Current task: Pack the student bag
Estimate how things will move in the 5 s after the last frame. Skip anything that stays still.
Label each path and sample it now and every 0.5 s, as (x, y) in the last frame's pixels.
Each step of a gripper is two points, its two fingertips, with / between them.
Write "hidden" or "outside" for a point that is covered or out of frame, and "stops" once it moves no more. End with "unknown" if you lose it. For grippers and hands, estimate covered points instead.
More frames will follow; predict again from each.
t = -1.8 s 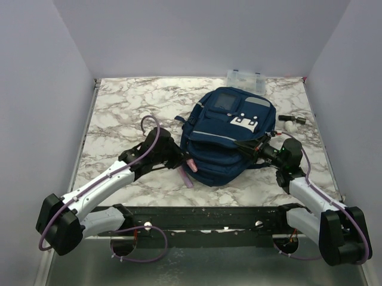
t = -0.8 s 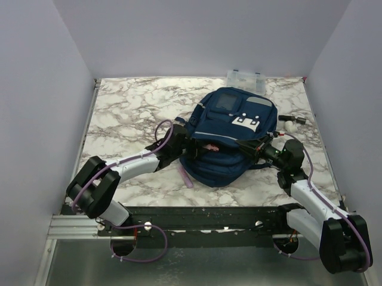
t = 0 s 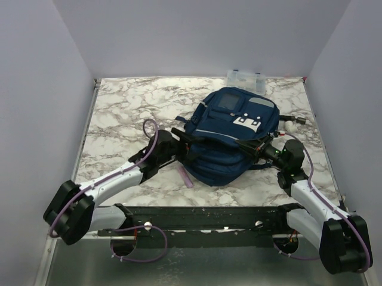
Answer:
lilac highlighter: (185, 177) (185, 177) (185, 177) (185, 178) (179, 176) (187, 163) (200, 153) (210, 150) (219, 145) hidden hidden
robot's left gripper: (199, 153)/(203, 139) (177, 174)/(183, 163) (177, 186)/(186, 175) (185, 185)/(191, 178) (182, 183)/(184, 179) (187, 167)/(189, 163) (217, 151)/(219, 148) (215, 157)/(216, 153) (224, 150)/(225, 146) (224, 144)/(226, 129) (210, 157)/(214, 148)

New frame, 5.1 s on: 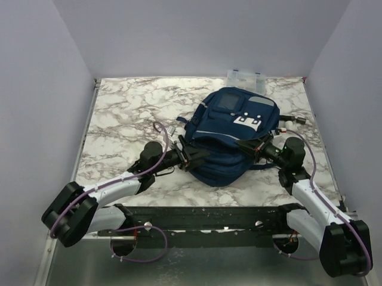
robot's left gripper: (204, 160)/(209, 153) (183, 133)/(194, 130) (189, 126)/(199, 122) (198, 135)/(202, 133) (201, 133)/(201, 133) (201, 132)/(201, 132) (201, 131)/(201, 131) (199, 129)/(200, 129) (178, 120)/(185, 121) (182, 129)/(186, 133) (195, 133)/(197, 139)
robot's right gripper: (236, 143)/(236, 143) (241, 146)/(247, 153) (242, 145)/(250, 151) (243, 147)/(249, 152) (246, 138)/(254, 142) (216, 133)/(233, 130) (190, 145)/(203, 138) (199, 141)/(199, 141) (204, 139)/(204, 139) stops

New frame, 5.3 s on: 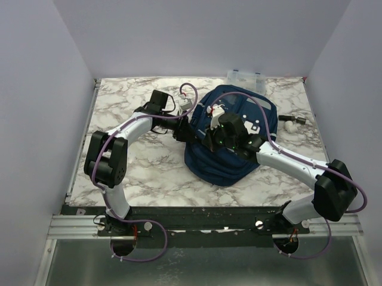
navy blue backpack: (229, 135) (229, 136) (230, 138) (232, 140) (228, 143) (223, 146) stops
robot's left gripper: (196, 137)/(197, 141) (196, 144)/(196, 144) (199, 157)/(199, 157) (205, 166)/(205, 166) (208, 171)/(208, 171) (226, 176)/(231, 177) (202, 170)/(207, 168) (197, 173)/(201, 167) (196, 176)/(201, 168) (196, 169)/(198, 166) (197, 160)/(197, 160)
robot's right gripper: (203, 141)/(203, 141) (203, 143)/(203, 143) (200, 151)/(203, 150) (242, 136)/(258, 143) (245, 147)/(253, 153) (240, 145)/(250, 152) (229, 160)/(242, 161) (220, 185)/(230, 182) (223, 183)/(231, 180) (222, 180)/(229, 178) (221, 176)/(229, 174)

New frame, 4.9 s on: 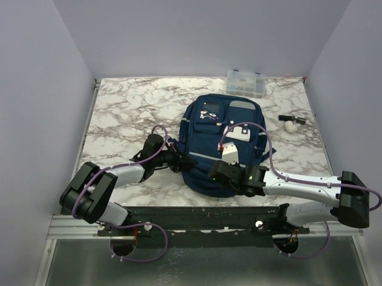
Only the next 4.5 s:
navy blue backpack: (222, 144) (221, 144) (221, 144) (220, 143) (218, 142) (215, 141) (210, 139) (205, 134) (207, 132) (212, 133)
robot's left gripper: (197, 162)/(197, 162) (196, 157)/(196, 157) (196, 156)/(196, 156) (195, 154)/(195, 154) (195, 154)/(195, 153) (194, 152)/(194, 152) (181, 146)/(182, 145) (178, 145)/(178, 145) (181, 148)/(181, 148) (192, 156)/(198, 149)
robot's right gripper: (222, 177)/(229, 175) (223, 170)/(228, 170) (222, 172)/(230, 172) (218, 173)/(229, 173) (214, 169)/(223, 167) (221, 164)/(221, 164) (228, 167)/(228, 167) (231, 152)/(231, 152) (242, 138)/(259, 142) (253, 126)/(276, 131)

